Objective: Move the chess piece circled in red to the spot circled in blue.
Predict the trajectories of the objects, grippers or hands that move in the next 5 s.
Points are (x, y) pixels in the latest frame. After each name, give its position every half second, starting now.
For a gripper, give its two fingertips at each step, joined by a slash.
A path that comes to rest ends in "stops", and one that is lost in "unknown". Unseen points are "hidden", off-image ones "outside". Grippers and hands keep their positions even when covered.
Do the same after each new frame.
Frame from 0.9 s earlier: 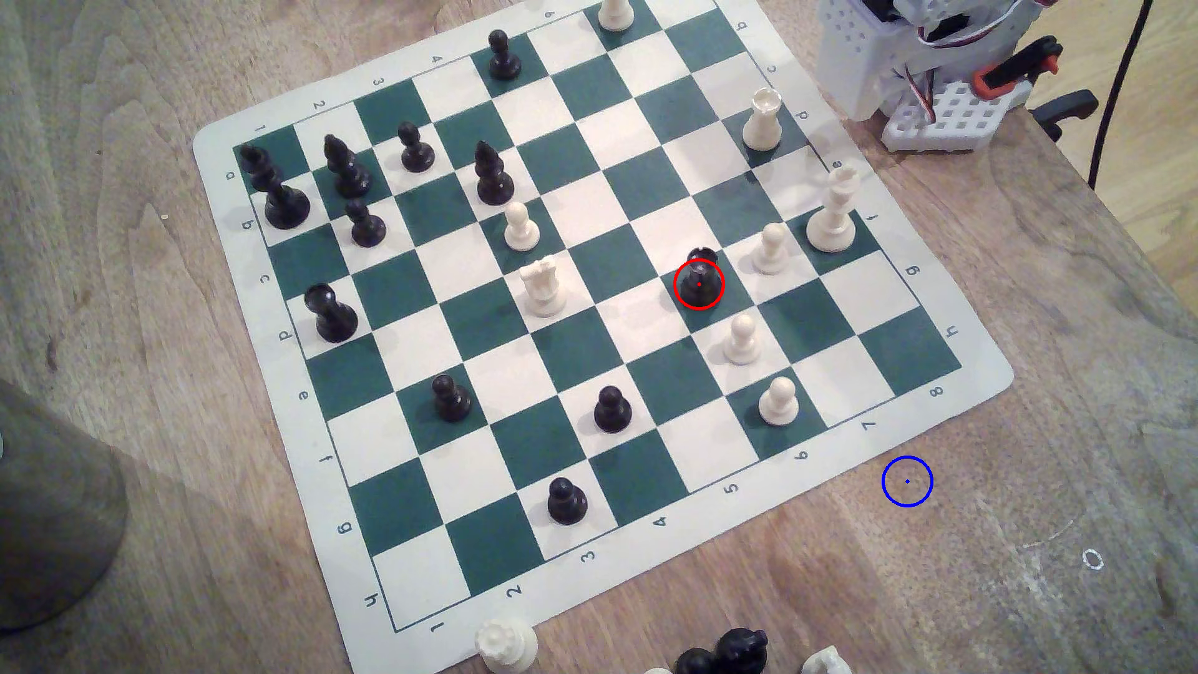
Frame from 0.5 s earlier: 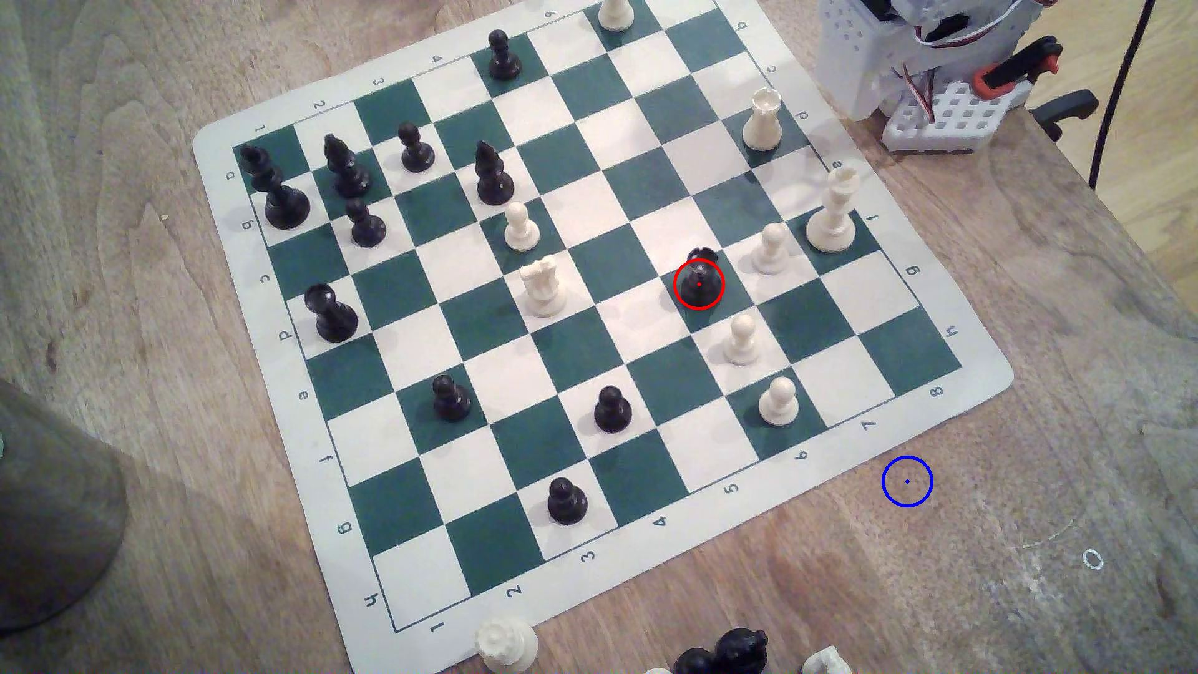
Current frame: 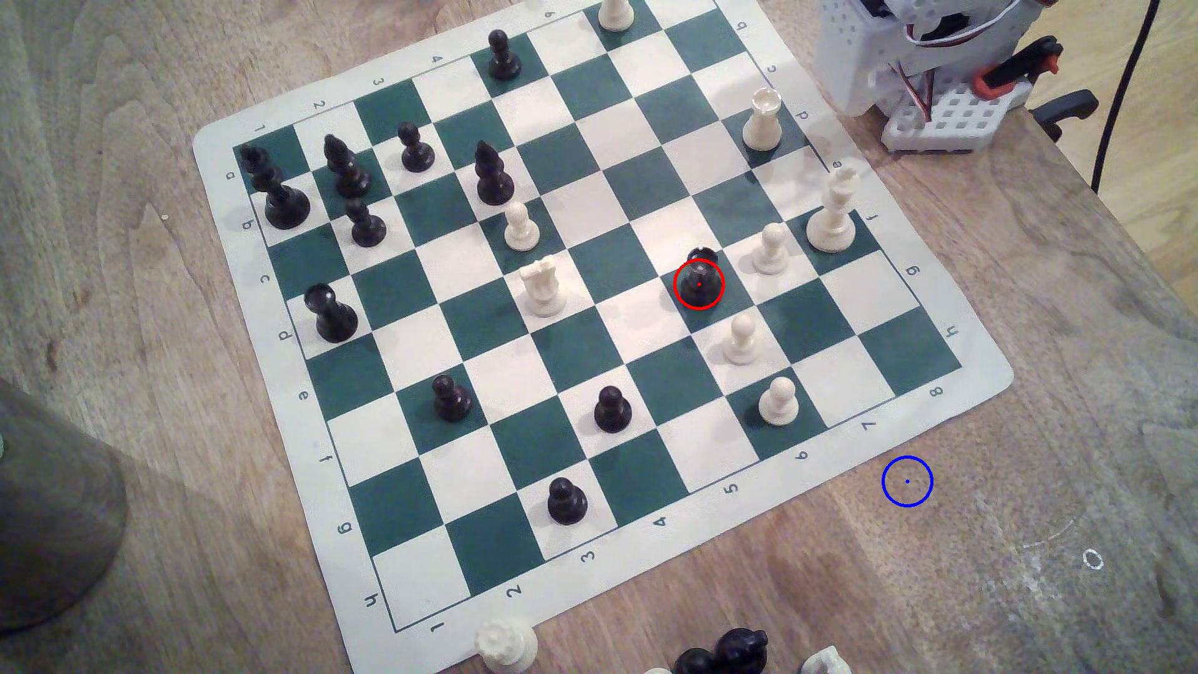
black chess piece: (700, 277) (700, 277) (700, 277) (700, 277) (700, 277) (700, 277) (700, 277) (700, 277) (706, 281) (738, 303) (769, 324)
white robot gripper: outside outside outside (717, 171)/(737, 177) (760, 208)/(779, 224) (739, 225)/(775, 282) (721, 234)/(756, 291) (702, 243)/(738, 299) (693, 256)/(728, 309) (723, 283)/(755, 325) (753, 310)/(781, 342)

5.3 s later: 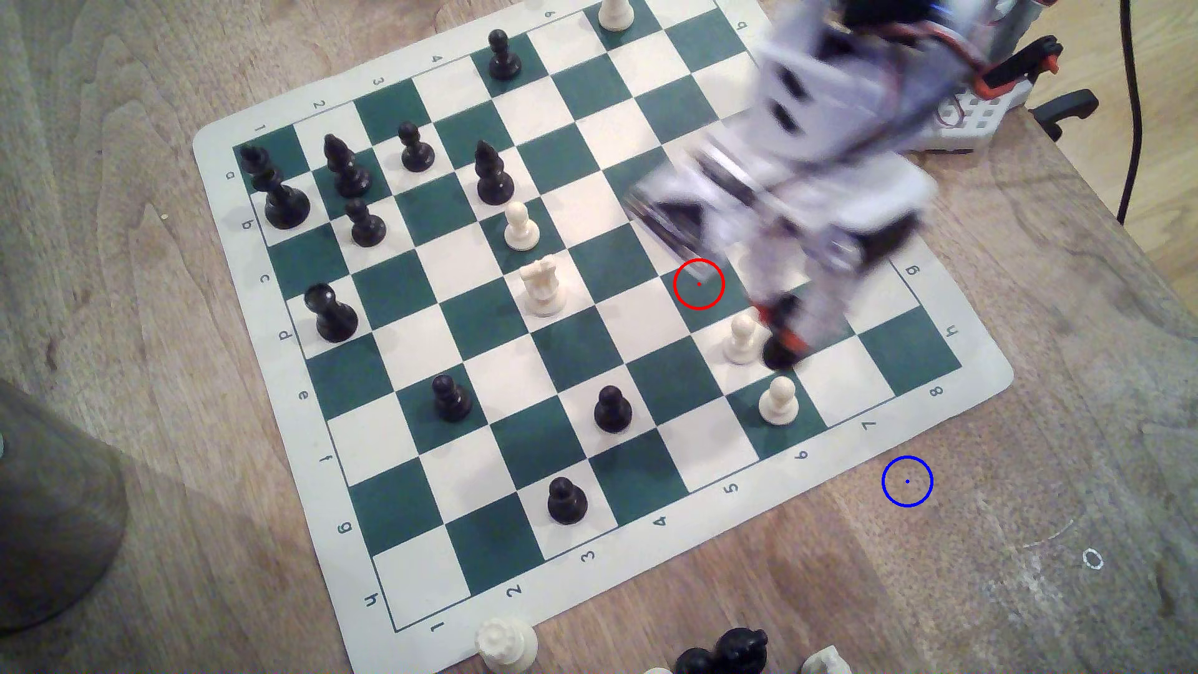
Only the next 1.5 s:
white robot gripper: (771, 326)/(797, 352) (810, 366)/(836, 391) (849, 406)/(875, 429) (887, 446)/(913, 468)

